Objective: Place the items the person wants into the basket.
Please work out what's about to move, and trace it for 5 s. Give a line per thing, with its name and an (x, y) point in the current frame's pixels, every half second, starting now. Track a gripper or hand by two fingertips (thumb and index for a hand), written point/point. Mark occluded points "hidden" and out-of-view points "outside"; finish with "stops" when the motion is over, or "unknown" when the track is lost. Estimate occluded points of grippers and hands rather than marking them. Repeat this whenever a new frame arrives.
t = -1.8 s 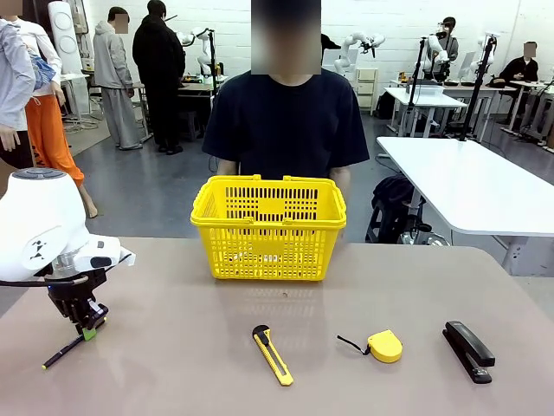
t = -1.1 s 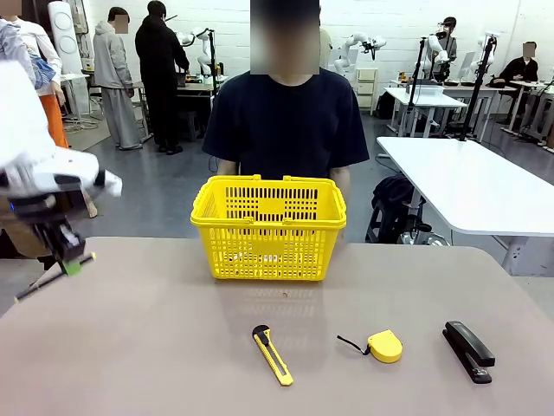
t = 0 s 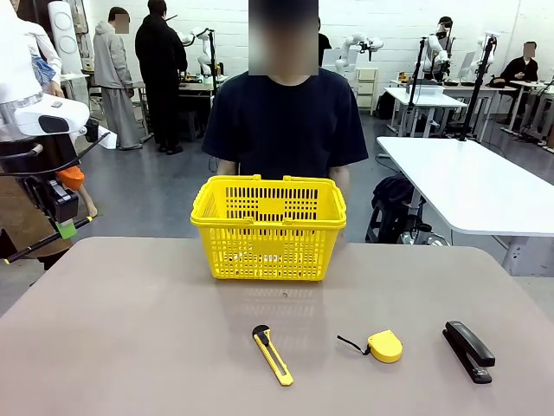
black pen with yellow ends: (48, 240) (115, 228) (181, 216) (247, 204) (249, 207) (252, 237) (252, 257) stops
robot's left gripper: (67, 234)/(64, 232) (175, 193)/(172, 191) (249, 196)/(247, 194) (257, 205)/(256, 202) (261, 208)/(259, 206) (262, 213)/(258, 205) (265, 216)/(256, 198) (267, 212)/(256, 193) (209, 193)/(195, 175) (85, 231)/(75, 207) (89, 236)/(76, 213)

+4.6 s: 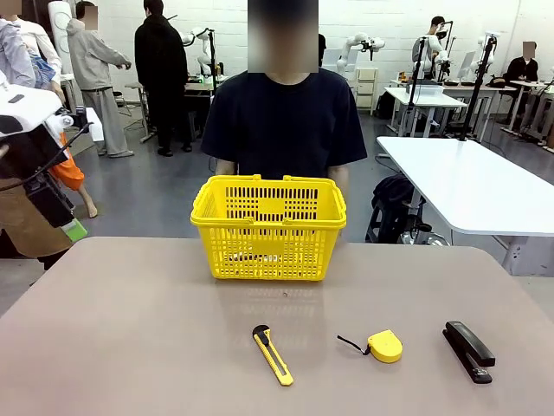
person's hand: outside outside outside outside outside outside (341, 215)/(346, 219) (360, 151)/(371, 150) (374, 224)/(381, 236) (373, 227)/(382, 253) (372, 228)/(382, 257)
robot's left gripper: (80, 235)/(69, 210) (88, 235)/(75, 212) (84, 233)/(72, 209) outside/(3, 146) outside outside outside stops

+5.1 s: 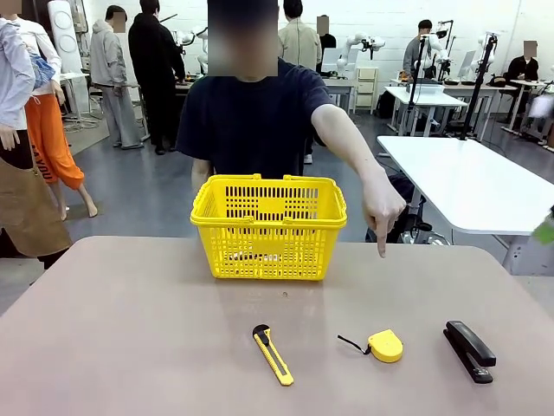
person's hand: (372, 228)/(383, 257) (371, 221)/(380, 252) (370, 215)/(378, 247) (374, 216)/(382, 248) (375, 214)/(383, 246) (366, 197)/(376, 206) outside outside outside outside outside
robot's right gripper: outside/(543, 234) (488, 265)/(466, 284) (470, 275)/(449, 294) (469, 275)/(447, 294) (446, 285)/(416, 299) (413, 309)/(375, 318) (410, 317)/(372, 329) (410, 316)/(372, 328) (409, 328)/(371, 340) (405, 338)/(367, 349) (400, 344)/(375, 353)

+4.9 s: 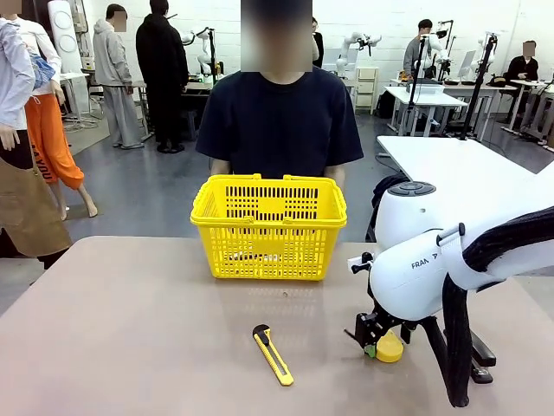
yellow tape measure: (387, 346) (390, 344) (403, 300) (425, 239) (418, 232) (372, 202) (278, 171) (268, 182) (269, 185) (273, 195) (278, 217)
robot's right gripper: (404, 341)/(370, 353) (399, 342)/(374, 351) (410, 293)/(381, 299) (435, 239)/(401, 243) (436, 238)/(401, 243) (380, 194)/(351, 201) (284, 171)/(262, 178) (275, 182)/(255, 189) (275, 183)/(255, 190) (282, 195)/(262, 202) (286, 210)/(267, 218)

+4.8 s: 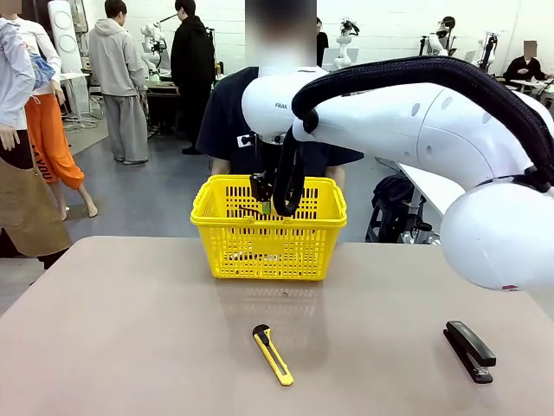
yellow tape measure: (280, 207) (276, 231) (273, 250) (269, 252) stops
robot's right gripper: (285, 204)/(266, 212) (287, 212)/(268, 220) (291, 210)/(266, 220) (293, 209)/(266, 220) (298, 199)/(270, 210) (366, 154)/(329, 159) (430, 252)/(392, 258) (430, 277)/(392, 285) (430, 278)/(392, 287) (437, 272)/(403, 282) outside

